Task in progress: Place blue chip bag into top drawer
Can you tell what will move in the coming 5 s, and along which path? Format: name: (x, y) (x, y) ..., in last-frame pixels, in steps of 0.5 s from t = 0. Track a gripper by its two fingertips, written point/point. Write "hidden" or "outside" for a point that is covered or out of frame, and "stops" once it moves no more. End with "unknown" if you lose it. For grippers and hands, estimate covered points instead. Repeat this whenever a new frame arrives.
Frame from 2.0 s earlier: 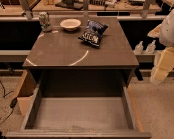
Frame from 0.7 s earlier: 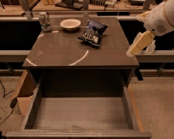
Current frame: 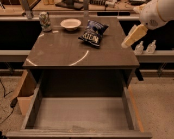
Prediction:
blue chip bag: (93, 33) (93, 33) (93, 33) (93, 33) (93, 33) (93, 33) (93, 33) (93, 33) (92, 33) (98, 26) (99, 22)
robot gripper with yellow fingers: (124, 47)/(123, 44) (114, 45)/(113, 43) (105, 44)/(104, 42) (95, 44)/(96, 40) (87, 44)/(87, 41) (84, 44)/(84, 42) (84, 45)/(84, 42) (87, 42)/(90, 38) (91, 38)/(95, 33) (98, 31)/(102, 25) (100, 27)/(104, 21)

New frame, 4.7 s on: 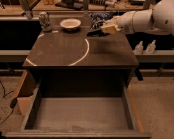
blue chip bag: (100, 24) (98, 21) (96, 18) (97, 19) (97, 26) (90, 47) (83, 68) (80, 84) (82, 91) (85, 97) (87, 100)
robot gripper with yellow fingers: (101, 29)/(105, 23) (100, 26)/(104, 20) (100, 23)/(103, 16) (100, 25)/(105, 17) (99, 33)/(105, 24) (93, 53)/(98, 45) (86, 73)/(91, 65) (82, 89)/(86, 81) (84, 97)/(88, 89) (86, 103)/(90, 95) (87, 105)/(91, 98)

